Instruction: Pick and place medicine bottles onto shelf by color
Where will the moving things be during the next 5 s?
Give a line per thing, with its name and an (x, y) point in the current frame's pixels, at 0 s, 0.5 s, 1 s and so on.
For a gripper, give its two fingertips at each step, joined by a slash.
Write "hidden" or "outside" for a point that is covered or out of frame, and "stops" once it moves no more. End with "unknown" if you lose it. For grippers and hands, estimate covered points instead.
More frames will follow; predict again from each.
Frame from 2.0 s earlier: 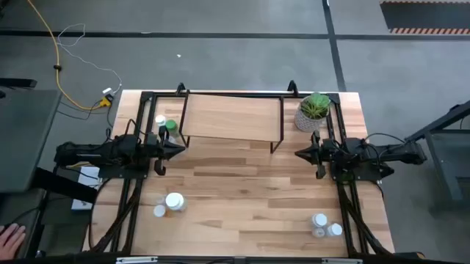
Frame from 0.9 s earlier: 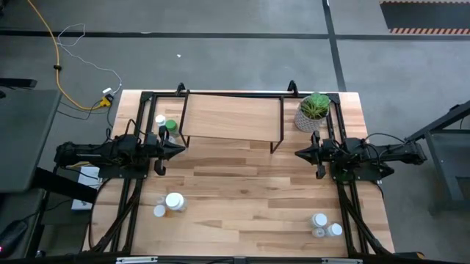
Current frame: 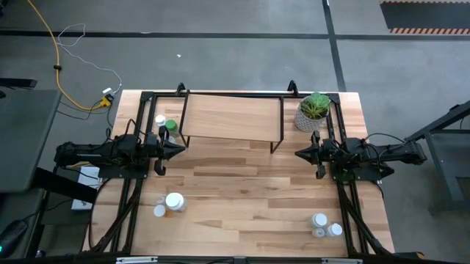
robot's right gripper: (294, 153)/(294, 153) (294, 153)/(294, 153) (294, 153)/(294, 153) (294, 153)/(294, 153) (294, 153)/(294, 153) (295, 151)/(295, 151) (309, 141)/(309, 140) (293, 139)/(296, 129) (311, 174)/(321, 166) (324, 207)/(337, 198) (317, 221)/(329, 212)

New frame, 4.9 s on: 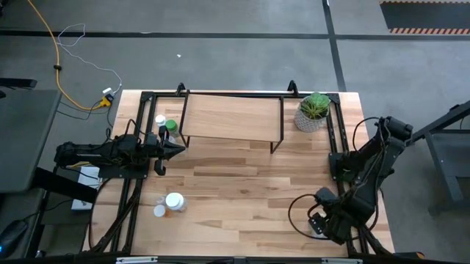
small white medicine bottle: (318, 221) (318, 221) (318, 221) (302, 208) (283, 193) hidden hidden (267, 102) (275, 103) (283, 105) (282, 105)
robot's right gripper: (317, 220)/(329, 211) (314, 221)/(327, 213) (316, 222)/(329, 214) (318, 220)/(326, 215) (298, 205)/(303, 197) (269, 138)/(274, 131) (260, 110)/(266, 105) (266, 100)/(274, 97) (274, 99)/(282, 96) (284, 103)/(292, 100) (282, 106)/(291, 102)

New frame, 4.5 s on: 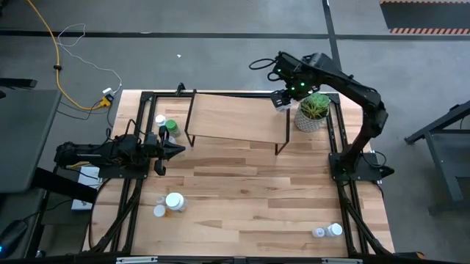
robot's left gripper: (185, 148)/(185, 149) (185, 148)/(185, 149) (185, 148)/(185, 149) (185, 148)/(185, 149) (185, 148)/(185, 149) (185, 148)/(185, 149) (185, 148)/(185, 149) (185, 148)/(185, 149) (185, 148)/(185, 149) (185, 147)/(185, 147) (182, 161)/(179, 167)
robot's right gripper: (284, 103)/(292, 100) (282, 106)/(290, 102) (280, 106)/(289, 101) (280, 104)/(289, 99) (279, 107)/(288, 101) (279, 107)/(288, 101) (281, 103)/(294, 93) (288, 131)/(296, 116) (285, 149)/(285, 132) (282, 148)/(284, 132) (281, 149)/(282, 132)

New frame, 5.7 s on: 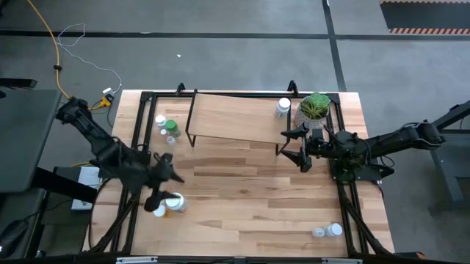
large white medicine bottle: (176, 202) (176, 202) (173, 203) (172, 199) (188, 178) (214, 142) hidden (205, 99) stops
robot's left gripper: (183, 185)/(180, 199) (178, 194)/(175, 208) (174, 196)/(171, 210) (171, 192)/(168, 205) (188, 184)/(184, 196) (213, 114)/(216, 127) (207, 91)/(214, 100) (201, 85)/(209, 93) (201, 85)/(209, 93) (199, 83)/(209, 93) (197, 59)/(210, 68)

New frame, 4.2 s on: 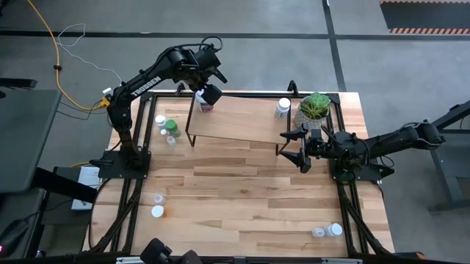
robot's left gripper: (200, 85)/(210, 93) (195, 71)/(207, 80) (206, 71)/(216, 83) (212, 133)/(214, 148) (199, 148)/(198, 165) stops
robot's right gripper: (280, 151)/(280, 135) (280, 151)/(280, 135) (280, 151)/(280, 135) (280, 152)/(280, 135) (280, 151)/(280, 135) (284, 175)/(287, 160) (326, 214)/(337, 199) (336, 235)/(341, 216) (337, 238)/(339, 218) (337, 237)/(338, 217) (337, 233)/(337, 220)

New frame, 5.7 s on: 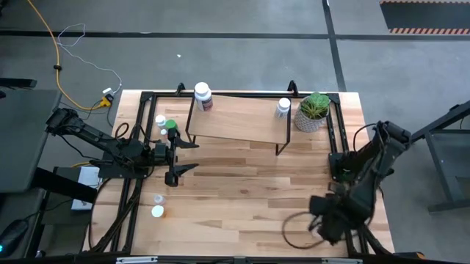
white bottle with bluish label: hidden (261, 150) hidden hidden hidden (281, 120) (280, 119) (279, 119) stops
robot's right gripper: (325, 217)/(327, 207) (270, 173)/(272, 164) (285, 124)/(290, 117) stops

